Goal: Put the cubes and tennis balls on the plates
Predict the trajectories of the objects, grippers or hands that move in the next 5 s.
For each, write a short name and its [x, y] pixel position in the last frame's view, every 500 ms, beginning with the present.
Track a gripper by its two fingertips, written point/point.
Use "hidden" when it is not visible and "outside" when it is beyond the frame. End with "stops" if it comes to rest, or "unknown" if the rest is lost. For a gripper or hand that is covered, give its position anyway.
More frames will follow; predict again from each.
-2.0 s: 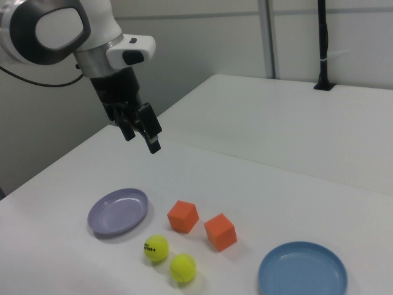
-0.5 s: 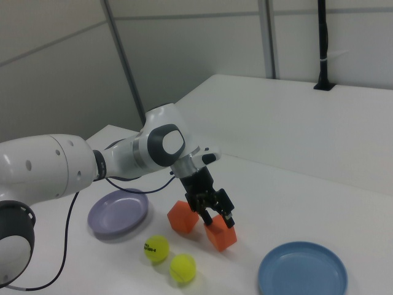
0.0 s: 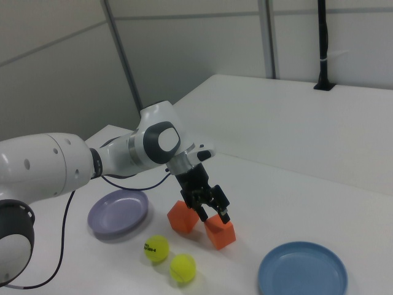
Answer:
orange cube: [220, 231] [220, 232] [221, 233] [225, 229] [234, 219] [257, 234] [282, 253] [307, 272] [310, 275] stops
gripper: [226, 222]/[206, 220] [222, 213]/[202, 213] [227, 222]/[208, 223] [231, 233]/[212, 235] [238, 222]/[224, 223] [295, 246]/[280, 243] [299, 256]/[280, 250] [246, 229]/[227, 227] [168, 220]/[148, 227] [155, 239]/[133, 248] [164, 247]/[142, 256]

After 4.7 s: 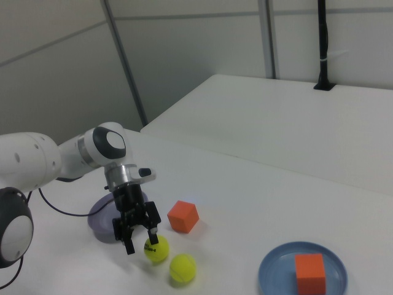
orange cube: [183, 216] [183, 216] [183, 216] [183, 216] [183, 216] [183, 216] [183, 216] [185, 216] [188, 215] [192, 215] [231, 237]
tennis ball with black lettering: [156, 248] [159, 248] [158, 242] [149, 227] [140, 213] [135, 206] [135, 209] stops
gripper: [154, 244]/[133, 253] [169, 247]/[148, 257] [169, 247]/[154, 254] [140, 210]/[125, 218] [128, 199]/[115, 207] [130, 193]/[113, 202] [174, 189]/[158, 195] [188, 201]/[172, 206] [196, 217]/[179, 222] [197, 217]/[185, 220] [244, 224]/[232, 224]

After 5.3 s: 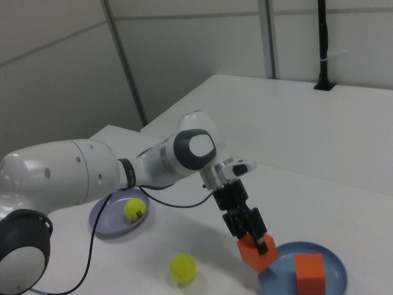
orange cube: [257, 252] [266, 262] [274, 271] stops
yellow tennis ball: [183, 268] [183, 268] [183, 268] [183, 268] [184, 269] [186, 270] [182, 244] [158, 219] [108, 193] [109, 212] [106, 219]
gripper: [264, 252]/[251, 251] [276, 268]/[261, 266] [260, 249]/[241, 245] [179, 236]/[155, 243] [176, 270]/[150, 278] [203, 273]/[178, 284] [205, 267]/[187, 274] [172, 208]/[157, 214] [120, 194]/[107, 200] [112, 202]/[97, 209] [104, 182]/[89, 189]

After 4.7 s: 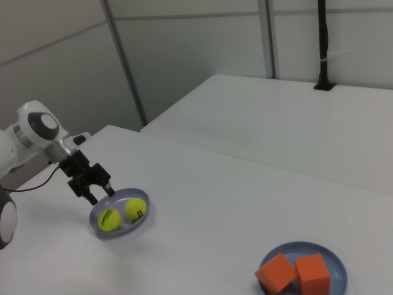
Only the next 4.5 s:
yellow tennis ball: [109, 220] [104, 217] [101, 217] stops
gripper: [112, 195]/[96, 203] [110, 167]/[91, 172] [149, 149]/[128, 151] [176, 167]/[149, 156] [177, 169]/[151, 160] [174, 166]/[149, 157] [175, 169]/[149, 161] [173, 174]/[148, 162] [177, 174]/[151, 162] [179, 173]/[154, 161]

